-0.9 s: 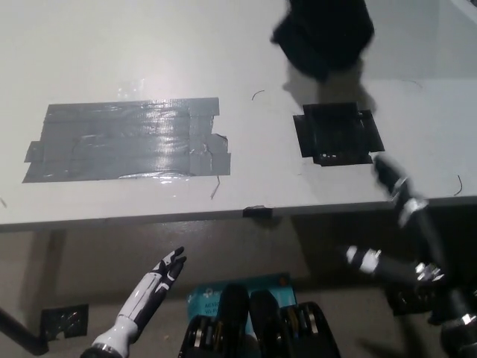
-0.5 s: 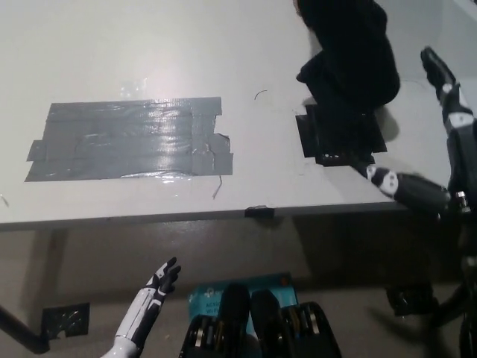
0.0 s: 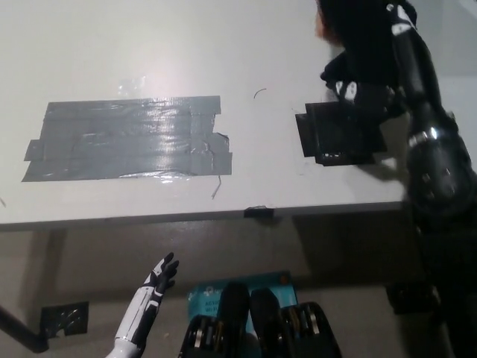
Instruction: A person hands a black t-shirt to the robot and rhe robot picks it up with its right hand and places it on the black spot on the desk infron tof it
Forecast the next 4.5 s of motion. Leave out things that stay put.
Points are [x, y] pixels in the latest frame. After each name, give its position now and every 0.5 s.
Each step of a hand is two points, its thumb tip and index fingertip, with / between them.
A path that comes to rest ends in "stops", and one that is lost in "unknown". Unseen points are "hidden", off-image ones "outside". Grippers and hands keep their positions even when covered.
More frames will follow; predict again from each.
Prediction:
black t-shirt: [365, 51] [357, 61] [388, 37] [350, 25] [307, 115] [304, 133] [308, 135] stops
left robot hand: [157, 270]/[172, 254] [157, 268]/[172, 252] [157, 266]/[171, 249] [158, 262]/[173, 245] [161, 260]/[176, 243] [162, 261]/[177, 245] [162, 263]/[177, 246] [163, 264]/[178, 247] stops
right robot hand: [327, 84]/[387, 2] [326, 57]/[386, 8] [358, 34]/[414, 0] [319, 27]/[370, 0] [317, 128]/[294, 50] [322, 153]/[309, 98] [313, 163]/[306, 92] [330, 159]/[324, 82] [349, 211]/[342, 124] [361, 293]/[354, 197]
human hand: [334, 39]/[344, 33] [331, 36]/[344, 20] [347, 27]/[353, 15] outside outside outside outside outside outside outside

